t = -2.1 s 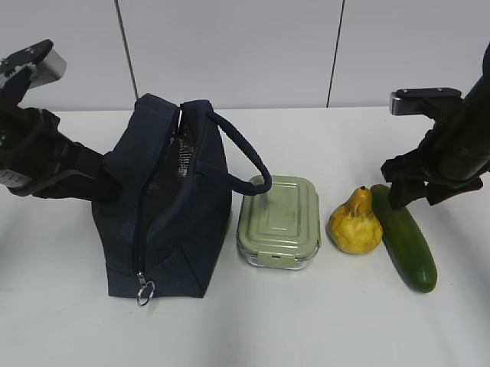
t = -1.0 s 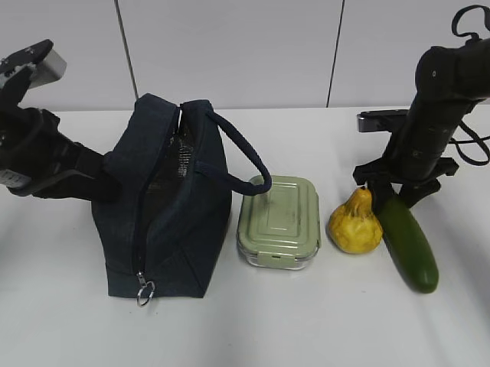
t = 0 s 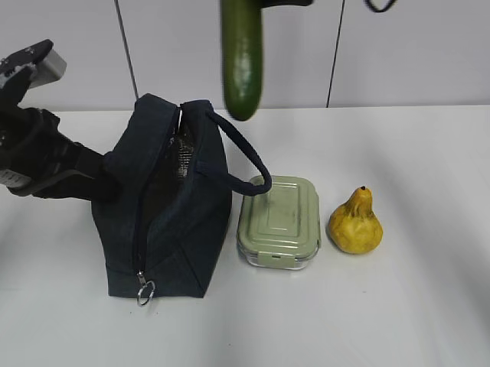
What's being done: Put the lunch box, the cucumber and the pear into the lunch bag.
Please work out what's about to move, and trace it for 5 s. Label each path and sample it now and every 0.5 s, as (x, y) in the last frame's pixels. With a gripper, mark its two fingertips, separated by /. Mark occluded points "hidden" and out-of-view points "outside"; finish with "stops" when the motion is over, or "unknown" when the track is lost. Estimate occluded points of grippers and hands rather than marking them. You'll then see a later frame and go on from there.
green cucumber: (242, 49) (163, 96) (170, 144) (166, 188) hidden hidden hidden hidden hidden hidden hidden
yellow pear: (355, 224) (355, 224) (355, 224) (355, 224) (355, 224) (355, 224) (350, 193) (314, 151) (250, 155) (199, 160) (193, 173)
robot's right gripper: outside (133, 52)/(158, 54) (140, 79)/(174, 75) (251, 69)/(283, 62) (340, 168)/(372, 159) (340, 199)/(371, 191) (354, 212)/(364, 209) (269, 56)/(278, 58) (155, 94)/(165, 94) (197, 150)/(215, 144) (266, 137)/(292, 135)

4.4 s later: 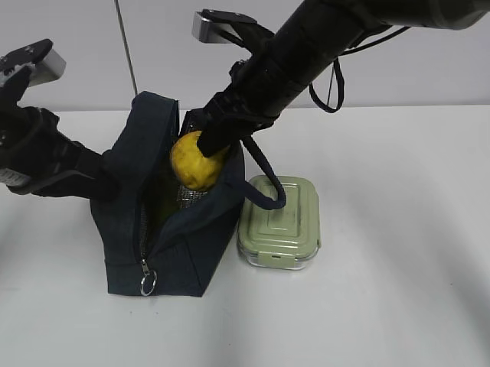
yellow pear: (200, 158) (194, 170) (188, 183) (182, 195) (182, 196) (182, 196) (182, 196) (182, 196) (185, 202) (186, 210) (185, 216)
lunch box with green lid: (279, 222) (279, 222) (279, 222) (279, 222) (279, 222) (275, 222) (317, 139) (198, 48) (178, 97) (193, 149) (203, 171)
robot's right gripper: (203, 148)/(214, 144) (233, 131)/(258, 125) (313, 188)/(334, 204) (299, 208)/(321, 226) (293, 214)/(312, 233) (291, 218)/(303, 232) (335, 141)/(346, 154) (230, 28)/(247, 42) (172, 85)/(194, 91) (214, 156)/(235, 154) (228, 170)/(251, 172)

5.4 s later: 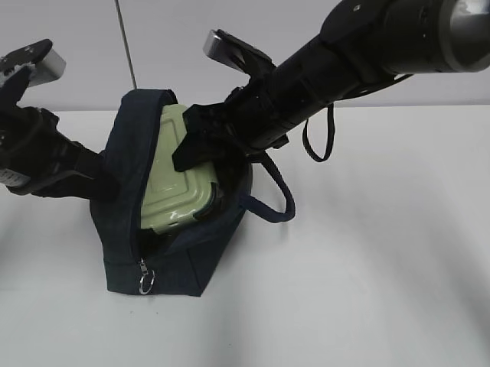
lunch box with green lid: (177, 173) (172, 189) (180, 200) (210, 203) (236, 205) (239, 208) stops
dark blue lunch bag: (168, 197) (166, 198) (177, 198) (210, 199) (238, 200) stops
robot's left gripper: (117, 193)/(117, 193) (117, 194)/(117, 194) (117, 194)/(117, 194) (131, 194)/(131, 194) (185, 182)/(185, 182) (173, 164)/(195, 169) (100, 145)/(125, 152) (75, 182)/(101, 190) (75, 180)/(100, 185) stops
robot's right gripper: (176, 162)/(202, 165) (170, 122)/(207, 124) (201, 147)/(236, 145) (239, 159)/(240, 158) (302, 176)/(303, 176) (282, 135)/(319, 123) (249, 191)/(290, 168) (224, 307)/(264, 268) (197, 318)/(235, 288) (184, 327)/(220, 298) (171, 320)/(207, 293)

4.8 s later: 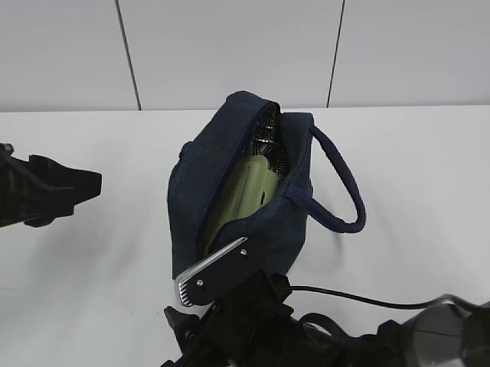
robot's left gripper: (76, 178)/(100, 183) (76, 178)/(100, 182) (77, 178)/(99, 182) (77, 178)/(99, 182) (78, 180)/(101, 184) (95, 205)/(113, 220) (146, 212)/(159, 240) (182, 208)/(195, 231) (200, 228)/(201, 229) (203, 223)/(204, 224) (204, 223)/(204, 224)
robot's right gripper: (173, 321)/(209, 293) (181, 311)/(209, 292) (195, 300)/(209, 292) (205, 298)/(206, 298) (202, 269)/(202, 269) (199, 199)/(199, 199) (194, 192)/(195, 192) (192, 197)/(192, 197) (192, 173)/(193, 173) (234, 110)/(235, 109) (263, 87)/(263, 87)

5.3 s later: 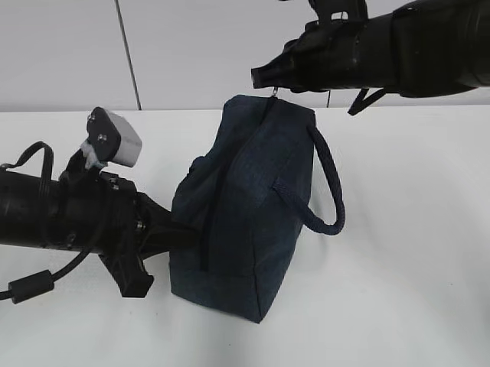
dark blue lunch bag: (242, 209) (240, 211) (237, 214) (236, 214) (236, 213) (236, 213) (234, 201) (226, 194) (218, 189) (212, 185) (211, 184)
robot's left gripper: (199, 240)/(200, 241) (195, 249)/(195, 249) (194, 240)/(196, 243) (160, 89)/(183, 94) (221, 89)/(240, 88) (240, 119)/(258, 118) (247, 111)/(249, 111) (243, 88)/(245, 88) (235, 87)/(249, 88) (168, 132)/(183, 138) (72, 104)/(89, 111)
robot's right gripper: (279, 70)/(280, 70) (291, 87)/(291, 87) (290, 108)/(291, 108) (285, 107)/(286, 107) (284, 107)/(285, 107) (284, 107)/(284, 107) (286, 106)/(287, 106) (299, 119)/(299, 119) (291, 106)/(311, 115) (316, 92)/(336, 94) (432, 126)/(459, 124)

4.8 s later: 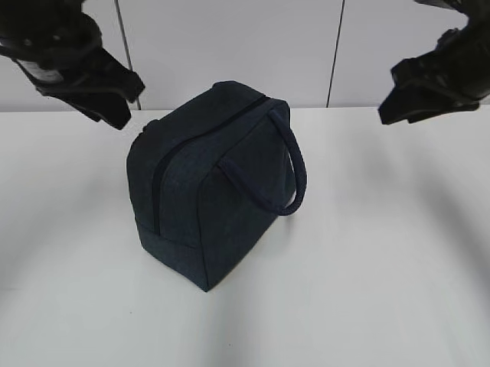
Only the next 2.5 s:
robot's left gripper: (111, 114)/(127, 120) outside/(11, 161) outside stops
robot's right gripper: (382, 118)/(404, 117) outside outside stops

